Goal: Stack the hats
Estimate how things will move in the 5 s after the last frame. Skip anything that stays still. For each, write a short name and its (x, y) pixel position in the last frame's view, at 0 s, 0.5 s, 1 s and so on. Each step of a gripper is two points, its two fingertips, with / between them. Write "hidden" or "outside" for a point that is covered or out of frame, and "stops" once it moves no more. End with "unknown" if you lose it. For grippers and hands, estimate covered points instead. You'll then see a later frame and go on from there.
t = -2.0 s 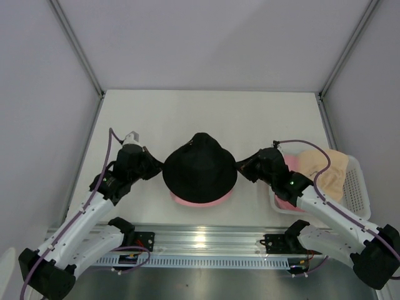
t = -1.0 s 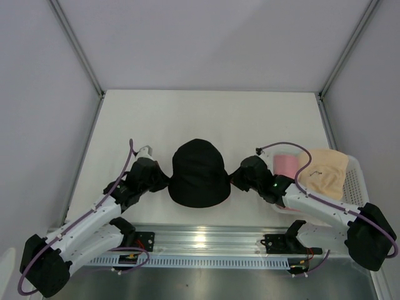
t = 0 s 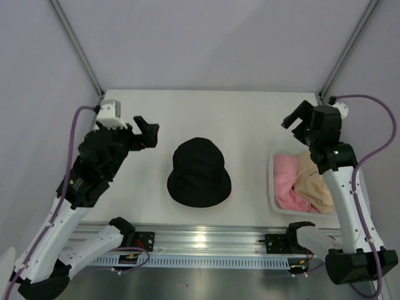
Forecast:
pink bucket hat: (293, 184) (293, 184) (293, 184) (293, 184) (293, 184) (293, 184) (291, 177) (283, 149) (261, 129) (229, 115) (215, 122)
beige bucket hat: (320, 178) (320, 178) (320, 178) (320, 178) (320, 178) (320, 178) (319, 178) (316, 175) (312, 178) stops
robot's left gripper: (134, 126)/(158, 124) (183, 132)/(202, 147) (173, 166)/(190, 179) (171, 172)/(189, 182) (152, 157)/(173, 166) (152, 155)/(175, 160) (149, 153)/(173, 158) (153, 144)/(177, 149) (164, 132)/(186, 139) (167, 119)/(189, 126) (184, 121)/(194, 130)
robot's right gripper: (286, 120)/(305, 134) (311, 149)/(327, 168) (315, 160)/(332, 180) (307, 163)/(324, 181) (286, 164)/(302, 180) (274, 181)/(290, 195) (285, 186)/(287, 188) (291, 140)/(291, 140) (273, 119)/(273, 119) (241, 107)/(241, 107) (224, 111)/(224, 111)

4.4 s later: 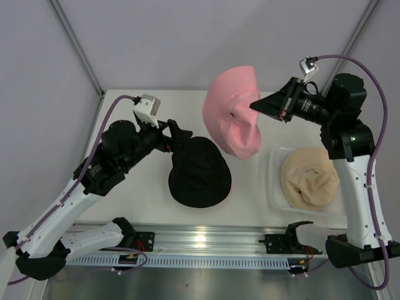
pink bucket hat: (233, 112) (219, 120) (210, 124) (201, 139) (197, 150) (202, 140) (207, 142) (203, 151) (194, 163) stops
robot's left gripper: (168, 123)/(191, 131) (175, 117)/(191, 129) (192, 127)/(192, 127) (170, 147)/(170, 147) (168, 158)/(168, 158) (180, 151)/(180, 151) (198, 147)/(198, 147) (175, 164)/(175, 164) (163, 164)/(163, 164) (159, 175)/(159, 175) (164, 168)/(164, 168)
robot's right gripper: (251, 105)/(251, 105) (226, 111)/(226, 111) (223, 109)/(223, 109) (211, 116)/(211, 116) (202, 118)/(202, 118) (208, 101)/(208, 101) (232, 93)/(232, 93) (205, 116)/(205, 116) (198, 124)/(200, 124) (241, 108)/(257, 113) (230, 142)/(240, 151)

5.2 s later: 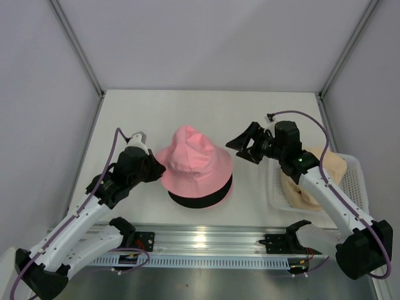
pink bucket hat: (194, 163) (194, 163) (194, 163) (194, 163) (194, 163) (196, 167) (199, 174) (199, 176) (203, 170) (205, 169) (204, 172)
robot's left gripper: (164, 168)/(164, 168) (165, 168)/(165, 168) (166, 167)/(166, 167) (167, 169)/(167, 169) (168, 170)/(168, 170) (169, 173)/(169, 173) (166, 181)/(171, 180) (140, 160)/(158, 152) (160, 169)/(173, 162) (174, 170)/(177, 167) (168, 179)/(168, 179)
robot's right gripper: (227, 145)/(236, 153) (224, 157)/(234, 166) (225, 163)/(232, 170) (222, 157)/(228, 164) (222, 159)/(228, 167) (227, 169)/(227, 169) (233, 181)/(233, 181) (228, 169)/(228, 169) (219, 156)/(219, 156) stops

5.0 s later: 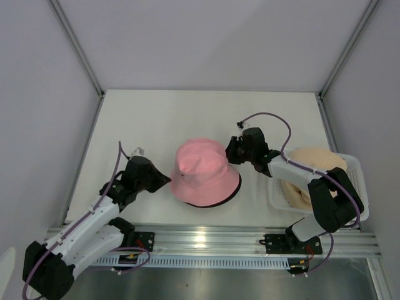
beige bucket hat: (312, 178) (312, 178) (312, 178) (312, 178) (312, 178) (299, 165) (261, 125) (205, 129) (189, 146) (188, 159) (189, 163)
robot's left gripper: (169, 180)/(169, 180) (169, 192)/(171, 191) (133, 161)/(153, 153) (127, 147)/(150, 141) (128, 149)/(150, 143) (127, 150)/(150, 144) (125, 142)/(148, 138) (122, 144)/(145, 139) (120, 146)/(142, 141) (150, 156)/(167, 150) (155, 153)/(171, 148)
robot's right gripper: (220, 157)/(220, 157) (222, 160)/(222, 160) (249, 123)/(269, 129) (295, 165)/(316, 181) (288, 178)/(306, 193) (297, 165)/(297, 165) (276, 124)/(276, 124) (216, 127)/(216, 127) (196, 162)/(196, 162) (194, 172)/(200, 162) (217, 122)/(234, 120)

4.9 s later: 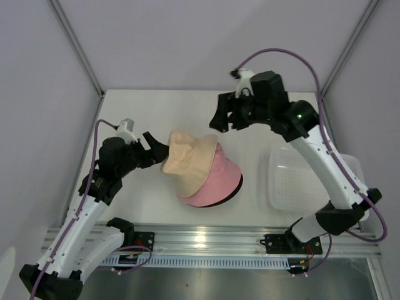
beige bucket hat: (189, 163) (189, 163) (187, 163) (188, 163) (189, 163) (205, 158) (213, 164) stops
robot's left gripper: (156, 153)/(171, 148) (155, 153)/(171, 148) (155, 152)/(171, 148) (156, 151)/(171, 147) (155, 150)/(170, 146) (140, 146)/(159, 140) (146, 151)/(164, 145) (161, 154)/(177, 148) (164, 158)/(178, 151) (165, 158)/(178, 151) (167, 161)/(179, 154)
robot's right gripper: (209, 127)/(225, 122) (212, 139)/(226, 146) (204, 138)/(214, 144) (204, 141)/(214, 147) (207, 144)/(207, 144) (232, 153)/(232, 153) (243, 171)/(243, 171) (237, 174)/(244, 180) (258, 142)/(269, 152) (243, 149)/(251, 157) (240, 154)/(240, 154)

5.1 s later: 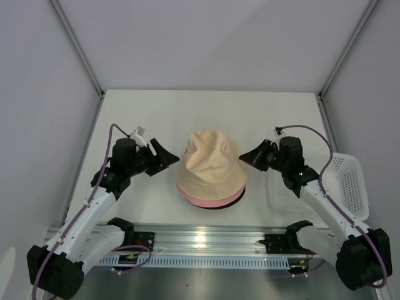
black bucket hat: (212, 176) (208, 176) (208, 176) (205, 177) (204, 176) (205, 177) (205, 178) (205, 178) (206, 175) (207, 170) (205, 168)
pink bucket hat: (210, 174) (207, 173) (207, 173) (205, 174) (205, 173) (205, 174) (205, 175) (205, 175) (206, 172) (206, 167) (202, 166)
beige bucket hat: (212, 166) (210, 166) (209, 166) (211, 166) (214, 164) (213, 166) (208, 172) (206, 173) (206, 170) (206, 164) (203, 162)
robot's left gripper: (168, 165)/(178, 158) (173, 167)/(180, 160) (176, 167)/(182, 160) (184, 164)/(184, 164) (179, 149)/(179, 149) (181, 154)/(181, 154) (176, 166)/(176, 166) (175, 173)/(175, 173) (180, 178)/(180, 178) (179, 173)/(179, 173) (160, 178)/(169, 174)
robot's right gripper: (240, 157)/(240, 157) (238, 168)/(238, 168) (237, 168)/(237, 168) (234, 172)/(234, 172) (242, 170)/(242, 170) (242, 173)/(242, 173) (236, 179)/(236, 179) (226, 178)/(226, 178) (234, 168)/(234, 168) (226, 160)/(226, 160) (227, 154)/(244, 157)

